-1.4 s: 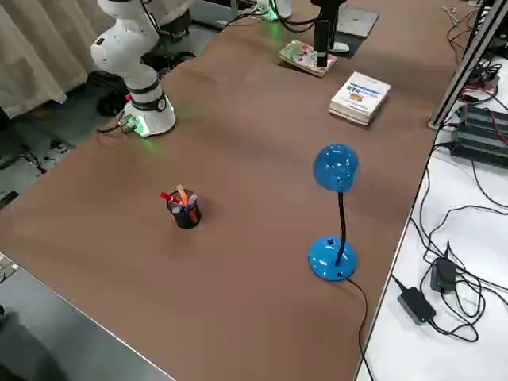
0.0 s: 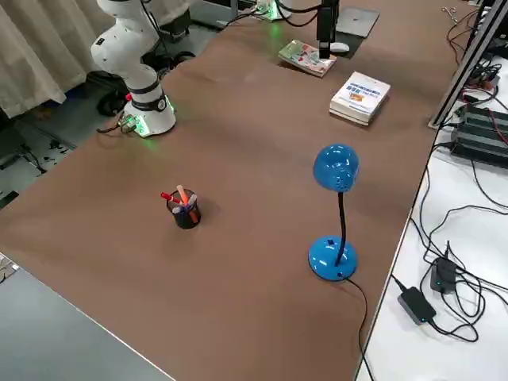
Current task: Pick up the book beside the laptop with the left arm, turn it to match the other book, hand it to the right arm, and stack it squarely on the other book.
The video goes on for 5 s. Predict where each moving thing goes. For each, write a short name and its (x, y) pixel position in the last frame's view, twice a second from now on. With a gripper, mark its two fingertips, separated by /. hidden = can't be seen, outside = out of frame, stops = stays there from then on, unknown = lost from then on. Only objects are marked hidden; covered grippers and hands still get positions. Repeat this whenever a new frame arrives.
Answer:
colorful paperback book: (308, 58) (308, 58) (308, 58) (308, 58) (308, 58) (308, 58) (308, 58) (311, 56) (313, 55) (320, 52) (343, 40)
robot's left gripper: outside (333, 3)/(337, 2) (318, 15)/(320, 17) (306, 33)/(307, 36) (303, 37)/(304, 41) (300, 38)/(301, 42) (301, 41)/(301, 45) (298, 44)/(298, 48) (298, 46)/(298, 47) (308, 39)/(308, 41) (323, 25)/(324, 26)
robot's right gripper: (325, 56)/(330, 42) (327, 53)/(332, 37) (312, 64)/(320, 45) (312, 63)/(321, 45) (311, 64)/(320, 46) (310, 65)/(319, 46) (313, 67)/(323, 49) (322, 82)/(330, 63) (320, 98)/(329, 79) (324, 92)/(333, 74) (325, 92)/(333, 73)

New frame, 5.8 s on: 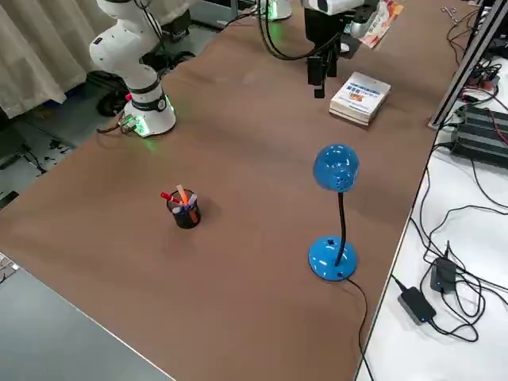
colorful paperback book: (379, 21) (378, 33) (376, 44) (370, 54) (363, 63) (369, 72) (368, 77) (365, 81) (362, 85) stops
robot's left gripper: outside (380, 7)/(382, 9) (381, 19)/(384, 22) (375, 28)/(378, 30) (373, 39)/(377, 41) (383, 45)/(387, 47) (382, 57)/(386, 58) (379, 62)/(383, 63) (381, 67)/(385, 68) (384, 68)/(388, 69) (383, 69)/(390, 70)
robot's right gripper: (321, 95)/(331, 76) (307, 99)/(323, 80) (304, 98)/(321, 80) (303, 102)/(320, 83) (304, 107)/(322, 89) (303, 108)/(322, 90) (304, 109)/(322, 91) (305, 110)/(323, 92) (310, 108)/(327, 89) (313, 109)/(330, 91) (321, 104)/(334, 86)

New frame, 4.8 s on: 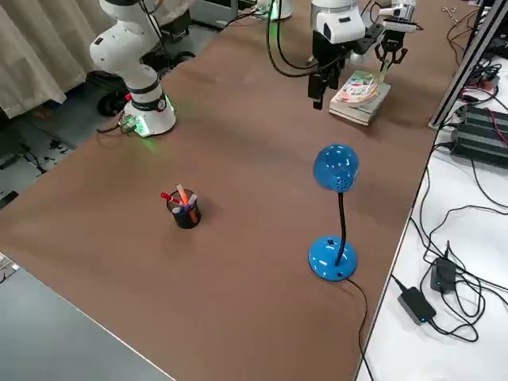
robot's left gripper: (383, 69)/(387, 70) (382, 65)/(399, 67) (387, 46)/(407, 48) (395, 3)/(411, 4) outside outside outside outside stops
robot's right gripper: (318, 107)/(333, 88) (321, 104)/(334, 86) (329, 91)/(341, 75) (348, 72)/(350, 70) (364, 83)/(364, 83) (373, 82)/(374, 82) (370, 97)/(370, 97) (368, 101)/(368, 101) stops

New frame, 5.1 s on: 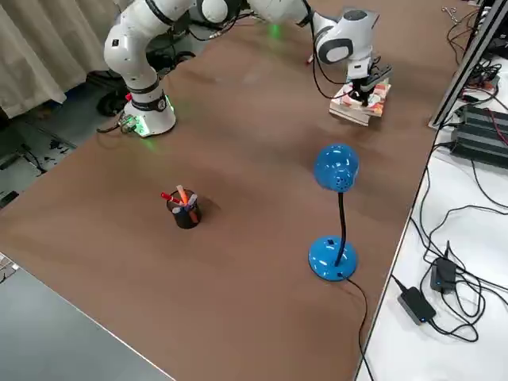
robot's right gripper: (365, 104)/(365, 104) (363, 104)/(364, 104) (361, 102)/(361, 102) (361, 103)/(361, 103) (359, 103)/(359, 103) (356, 103)/(356, 103) (355, 104)/(356, 103) (354, 101)/(354, 100) stops

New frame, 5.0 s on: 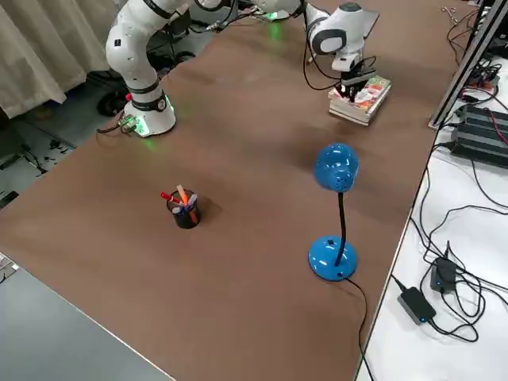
robot's right gripper: (351, 101)/(352, 101) (353, 101)/(354, 101) (354, 101)/(355, 101) (356, 103)/(357, 103) (356, 104)/(357, 104) (357, 103)/(357, 103) (358, 100)/(359, 99) (358, 85)/(364, 82) (350, 68)/(367, 56) (316, 67)/(329, 49) (289, 38)/(303, 21)

